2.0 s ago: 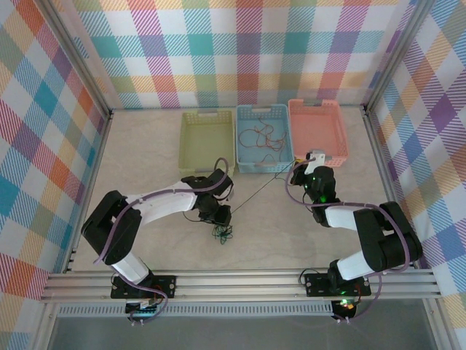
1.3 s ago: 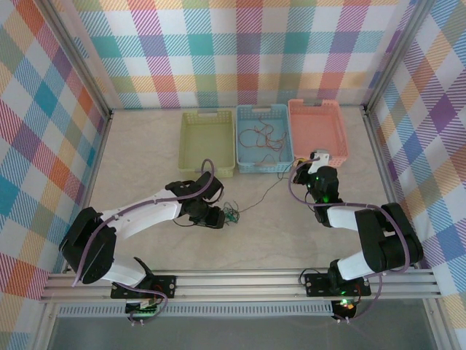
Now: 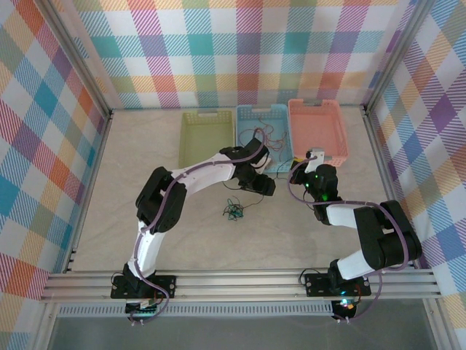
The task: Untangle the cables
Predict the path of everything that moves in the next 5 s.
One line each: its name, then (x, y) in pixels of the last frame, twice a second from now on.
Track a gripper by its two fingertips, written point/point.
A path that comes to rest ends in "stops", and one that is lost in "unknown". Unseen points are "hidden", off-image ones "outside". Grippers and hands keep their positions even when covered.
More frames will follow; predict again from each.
light green basket: (207, 143) (207, 143) (199, 144) (194, 145) stops
blue basket: (264, 139) (264, 139) (256, 144) (250, 147) stops
red cable: (264, 139) (264, 139) (256, 143) (250, 147) stops
black cable: (267, 187) (266, 187) (267, 182) (266, 184) (268, 182) (269, 181) (275, 179) (280, 175) (281, 170) (282, 168) (287, 171)
black cable: (233, 209) (233, 209) (232, 211) (230, 217) (231, 217) (231, 217) (238, 220) (238, 220) (230, 219) (224, 215) (224, 210)
green cable: (234, 212) (234, 212) (233, 214) (232, 219) (232, 219) (233, 220) (239, 223) (239, 222) (230, 221) (223, 217) (224, 211)
robot's left gripper: (258, 190)/(270, 193) (257, 195)/(264, 196) (242, 204)/(248, 206) (237, 208)/(243, 211) (239, 208)/(250, 211) (241, 207)/(251, 211) (235, 214)/(245, 218) (232, 218)/(240, 221) (227, 217)/(233, 220) (216, 218)/(222, 220) (203, 219)/(210, 221)
robot's right gripper: (295, 159)/(295, 159) (295, 159)/(295, 159) (296, 159)/(297, 159) (299, 157)/(300, 157) (298, 155)/(298, 155) (297, 154)/(297, 154) (308, 145)/(308, 145) (312, 148)/(312, 148) (321, 139)/(322, 139) (334, 128)/(335, 128) (350, 134)/(350, 135)

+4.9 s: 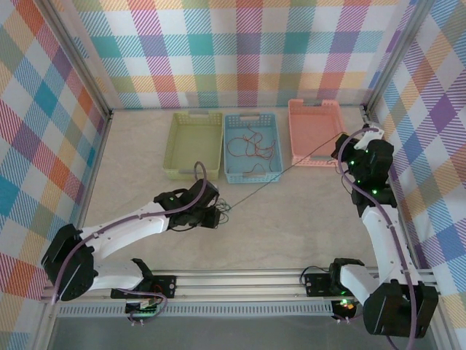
black cable: (285, 170) (297, 174) (310, 177) (317, 179) (315, 180) (302, 179) (280, 174) (276, 169) (282, 164) (289, 158) (267, 124)
black cable: (220, 211) (241, 205) (263, 200) (275, 198) (270, 203) (247, 206) (205, 203) (190, 205) (191, 210) (193, 215) (193, 218)
green cable: (220, 212) (242, 207) (264, 202) (276, 200) (270, 205) (246, 209) (205, 206) (190, 208) (191, 212) (193, 216) (193, 219)
robot's left gripper: (209, 216)/(215, 218) (195, 221)/(201, 222) (231, 207)/(246, 210) (265, 190)/(279, 193) (274, 193)/(276, 194) (247, 200)/(248, 200) (193, 199)/(195, 199) (171, 202)/(173, 201) (166, 203)/(168, 202) (183, 211)/(184, 211) (186, 213)/(187, 213)
robot's right gripper: (343, 134)/(343, 135) (351, 134)/(351, 134) (342, 141)/(342, 141) (340, 144)/(340, 144) (339, 146)/(339, 147) (339, 146)/(340, 146) (340, 147)/(341, 147) (349, 153)/(349, 153) (353, 156)/(353, 157) (317, 131)/(317, 131) (277, 72)/(277, 72)

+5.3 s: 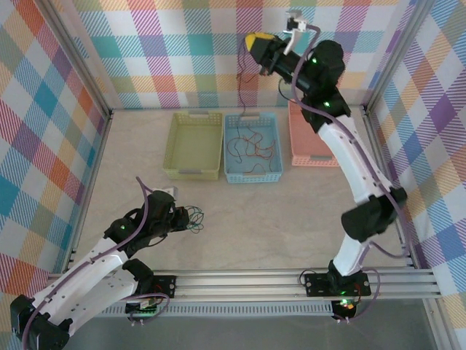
black cable: (242, 92) (210, 86) (192, 123) (194, 136) stops
black cable: (193, 219) (193, 219) (194, 220) (197, 219) (205, 215) (209, 214) (210, 214) (216, 213) (219, 215) (222, 217) (225, 219)
green cable: (193, 220) (193, 221) (195, 222) (198, 220) (206, 216) (210, 215) (211, 216) (216, 216) (220, 218) (223, 219) (226, 222)
robot's left gripper: (185, 214)/(186, 214) (185, 215)/(186, 215) (186, 216)/(187, 216) (189, 214)/(190, 214) (199, 209)/(200, 209) (201, 209)/(202, 209) (203, 209)/(203, 209) (193, 211)/(206, 210) (194, 216)/(205, 215) (201, 210)/(213, 210) (205, 209)/(215, 211)
robot's right gripper: (248, 37)/(249, 37) (204, 43)/(204, 43) (194, 97)/(197, 97) (208, 135)/(216, 133) (229, 191)/(233, 180) (223, 217)/(222, 202) (219, 217)/(218, 209) (221, 205)/(221, 205) (227, 199)/(227, 198) (227, 206)/(227, 206) (230, 211)/(230, 210)

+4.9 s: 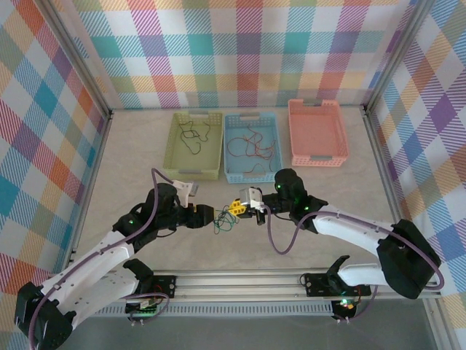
black cable: (225, 218) (227, 221) (226, 221) (229, 221) (237, 191) (279, 172) (273, 172) (257, 173) (246, 175) (242, 170) (244, 168)
green cable: (226, 221) (228, 224) (227, 224) (229, 225) (203, 214) (189, 213) (202, 225) (203, 236) stops
robot's left gripper: (204, 210)/(215, 211) (210, 210)/(218, 212) (213, 213)/(219, 214) (217, 215)/(220, 216) (196, 210)/(196, 210) (176, 211)/(177, 211) (195, 218)/(203, 217) (212, 185)/(229, 188) (237, 165)/(252, 176) (245, 167)/(257, 176) (249, 165)/(255, 170)
robot's right gripper: (229, 211)/(229, 210) (230, 213)/(230, 212) (230, 213)/(230, 212) (230, 212)/(230, 211) (250, 182)/(250, 181) (302, 157)/(302, 156) (276, 164)/(276, 164) (262, 161)/(262, 161) (254, 160)/(255, 160) (252, 160)/(253, 160) (253, 154)/(254, 154)

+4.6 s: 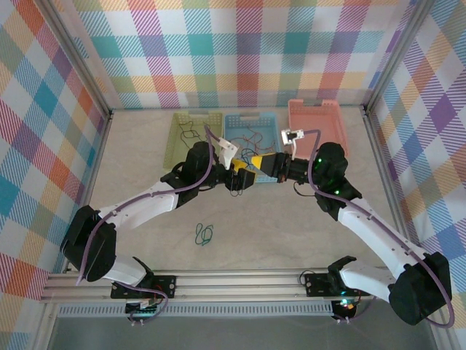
black cable: (242, 169) (244, 168) (247, 166) (245, 173) (240, 185) (239, 186) (238, 190) (239, 189) (232, 166) (233, 158) (208, 147)
robot's left gripper: (247, 166)/(257, 174) (248, 166)/(254, 170) (233, 175)/(242, 180) (216, 172)/(231, 178) (214, 180)/(228, 175) (220, 182)/(233, 175) (231, 184)/(240, 178) (237, 181)/(237, 181) (164, 171)/(165, 171) (154, 179)/(154, 179) (171, 143)/(171, 143)
robot's right gripper: (252, 160)/(252, 160) (255, 147)/(255, 147) (263, 140)/(263, 140) (250, 160)/(250, 159) (249, 171)/(249, 171) (247, 173)/(247, 173) (245, 175)/(245, 174) (245, 175)/(245, 175) (297, 145)/(297, 145) (307, 145)/(307, 144) (224, 116)/(225, 116)

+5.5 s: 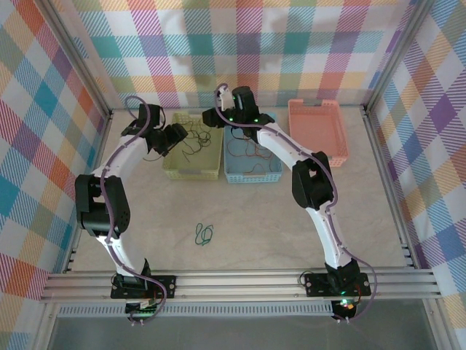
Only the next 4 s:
green cable: (204, 234) (204, 234) (211, 221) (233, 181) (254, 140) (283, 141) (302, 145) (302, 150) (302, 152)
robot's left gripper: (174, 146)/(185, 136) (171, 170)/(184, 160) (171, 199)/(184, 189) (170, 201)/(183, 191) (165, 199)/(180, 188) (164, 197)/(180, 186) (157, 196)/(177, 183) (132, 184)/(156, 171) (146, 181)/(171, 178)
robot's right gripper: (201, 116)/(208, 114) (214, 161)/(218, 152) (213, 232)/(208, 217) (206, 226)/(206, 226) (252, 147)/(252, 146) (302, 138)/(302, 138) (307, 135)/(322, 138) (314, 168)/(336, 172) (315, 174)/(339, 178)

